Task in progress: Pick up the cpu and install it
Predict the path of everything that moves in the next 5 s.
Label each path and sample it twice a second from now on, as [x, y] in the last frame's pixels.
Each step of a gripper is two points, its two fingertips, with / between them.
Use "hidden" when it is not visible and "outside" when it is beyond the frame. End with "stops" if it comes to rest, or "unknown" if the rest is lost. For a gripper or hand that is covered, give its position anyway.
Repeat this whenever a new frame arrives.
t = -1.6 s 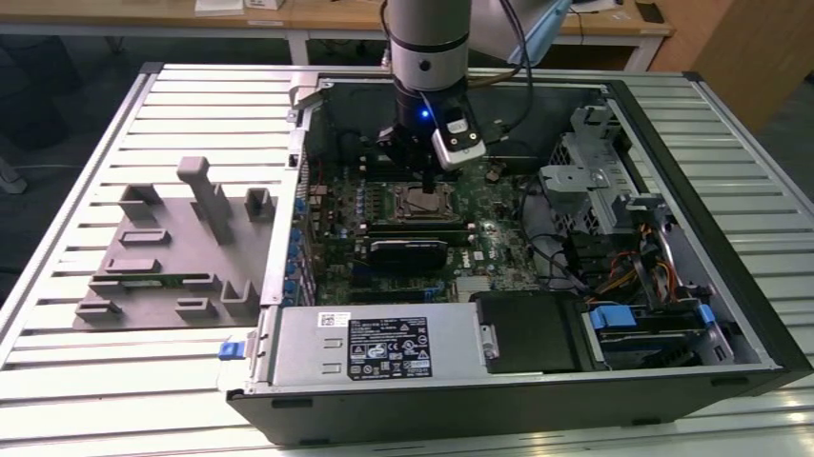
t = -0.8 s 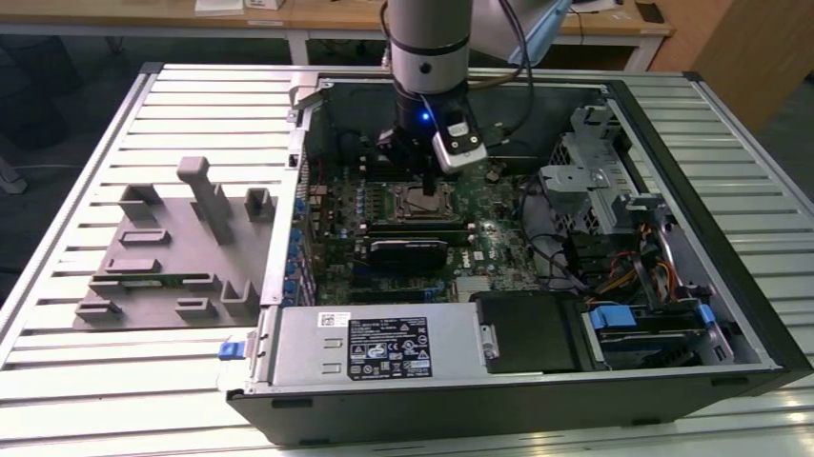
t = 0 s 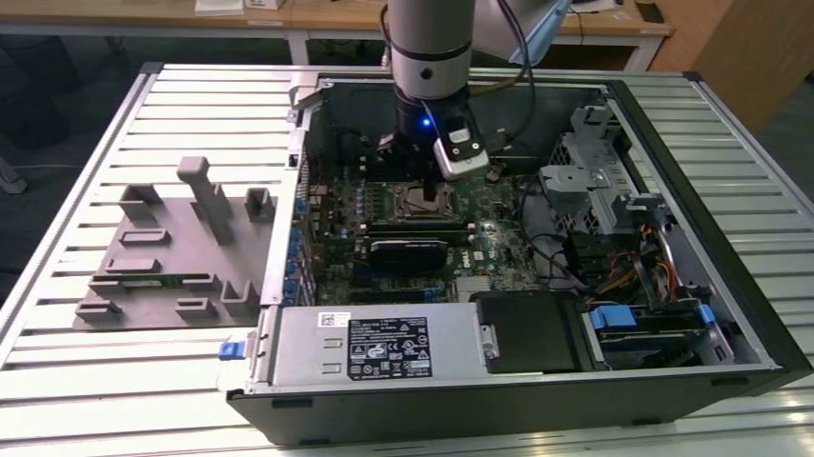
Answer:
gripper: [430, 197]/[430, 197] [431, 200]/[430, 200] [430, 201]/[430, 201] [429, 203]/[429, 203] [428, 204]/[428, 204] [427, 205]/[427, 205] [425, 206]/[425, 206] [420, 208]/[419, 208] stops

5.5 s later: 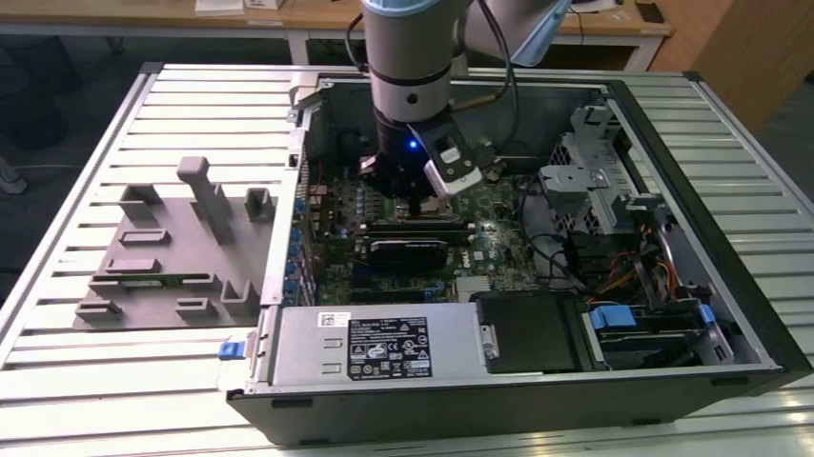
gripper: [415, 212]/[415, 212] [412, 213]/[411, 213] [410, 213]/[410, 213] [410, 215]/[409, 215] [409, 217]/[408, 217] [409, 216]/[408, 216] [408, 213]/[407, 213] [407, 215]/[407, 215] [404, 216]/[404, 216] stops

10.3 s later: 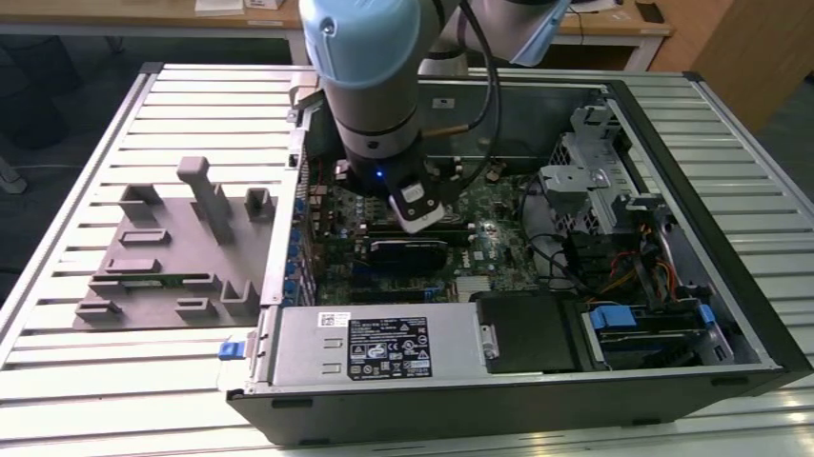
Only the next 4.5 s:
gripper: [394, 203]/[393, 203] [395, 203]/[394, 203] [395, 198]/[395, 198] [398, 196]/[398, 196] [404, 195]/[403, 195] [410, 195]/[410, 195] [417, 195]/[417, 195] [424, 194]/[423, 194] stops

